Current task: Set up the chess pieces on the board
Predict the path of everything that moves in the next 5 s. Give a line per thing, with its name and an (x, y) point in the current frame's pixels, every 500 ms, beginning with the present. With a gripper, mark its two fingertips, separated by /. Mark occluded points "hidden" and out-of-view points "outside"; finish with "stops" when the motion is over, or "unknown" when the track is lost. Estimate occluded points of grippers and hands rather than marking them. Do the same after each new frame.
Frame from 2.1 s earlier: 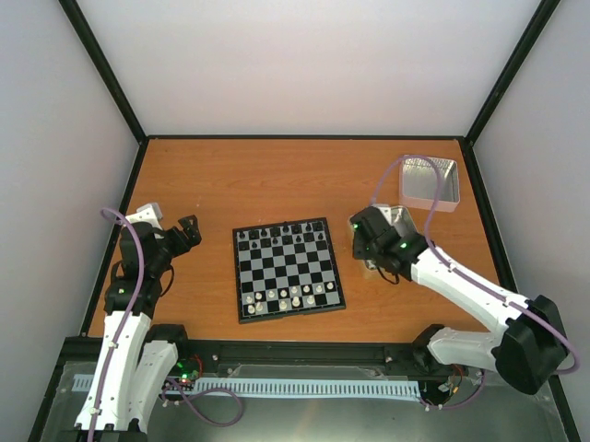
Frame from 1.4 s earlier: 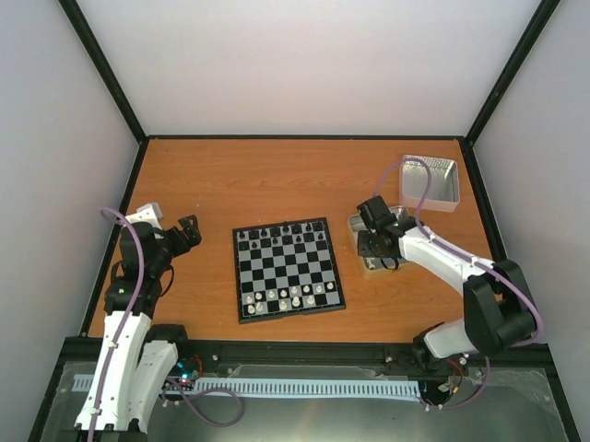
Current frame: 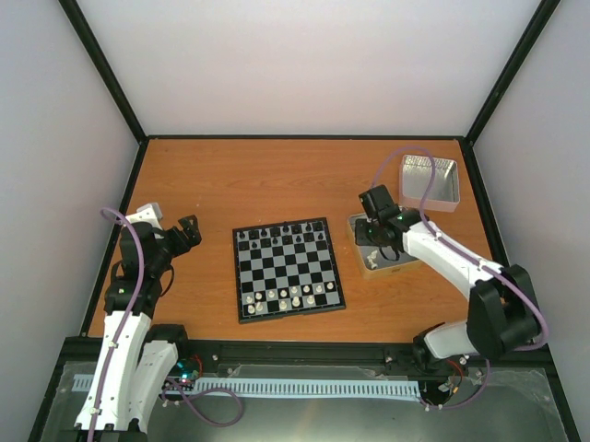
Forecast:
robot's right gripper: (365, 234)/(368, 234) (346, 268)/(348, 268) (334, 288)/(336, 287) (331, 291)/(334, 289) (330, 294)/(338, 291) (332, 267)/(345, 265) (375, 238)/(389, 241) (370, 250)/(383, 252) (371, 253)/(379, 254) (375, 251)/(379, 251) (362, 230)/(366, 230)

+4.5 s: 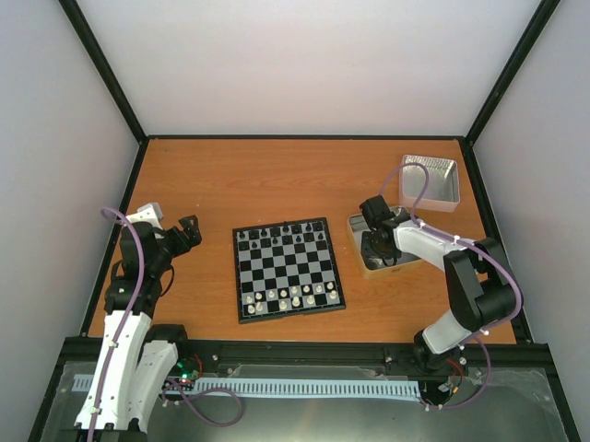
white chess bishop: (375, 259) (378, 255) (381, 246) (377, 232) (371, 226) (374, 228) (376, 229) (378, 230) (379, 231) hidden hidden
robot's right gripper: (374, 250)/(379, 251) (357, 230)/(362, 230) (287, 276)/(291, 273) (280, 289)/(284, 286) (321, 285)/(325, 283) (320, 295)/(324, 293) (318, 298)/(322, 296) (319, 297)/(326, 294) (321, 273)/(331, 269) (382, 236)/(396, 239) (372, 227)/(386, 231)

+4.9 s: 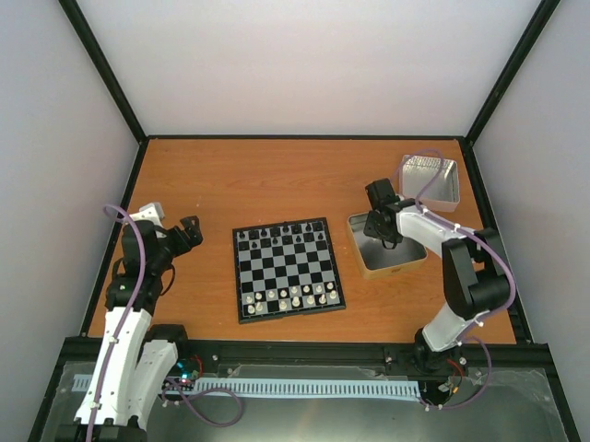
white chess bishop: hidden hidden hidden hidden (303, 226) (277, 242) (270, 252) (271, 253) (272, 248) (269, 228) (264, 225)
robot's left gripper: (165, 232)/(196, 218) (165, 232)/(196, 218) (165, 232)/(196, 218) (187, 225)/(215, 219) (235, 225)/(247, 225) (264, 243)/(270, 236) (267, 253)/(271, 246) (269, 253)/(270, 251) (269, 244)/(269, 241) (265, 226)/(264, 221) (263, 223)/(261, 218)
robot's right gripper: (374, 230)/(389, 234) (373, 230)/(385, 234) (371, 231)/(378, 233) (369, 226)/(371, 227) (311, 227)/(313, 227) (276, 252)/(278, 251) (273, 258)/(274, 256) (270, 259)/(272, 257) (270, 252)/(281, 246) (269, 217)/(278, 218) (264, 220)/(270, 221)

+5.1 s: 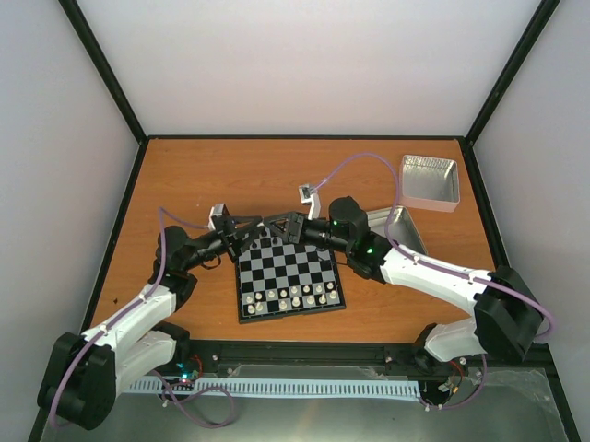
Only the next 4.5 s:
white chess bishop: (263, 225) (262, 227) (271, 250) (271, 285) hidden hidden (272, 306) stops
robot's left gripper: (263, 223)/(261, 218) (262, 225)/(259, 219) (234, 236)/(238, 220) (185, 227)/(211, 217) (171, 230)/(200, 222) (164, 231)/(193, 222) (163, 232)/(196, 221) (160, 218)/(196, 213) (106, 207)/(151, 204) (81, 221)/(130, 214)
robot's right gripper: (265, 221)/(269, 221) (266, 223)/(268, 223) (275, 246)/(277, 246) (269, 294)/(271, 292) (269, 302)/(271, 300) (270, 304)/(273, 301) (261, 294)/(273, 286) (337, 218)/(364, 212) (410, 207)/(454, 211) (444, 213)/(490, 220)

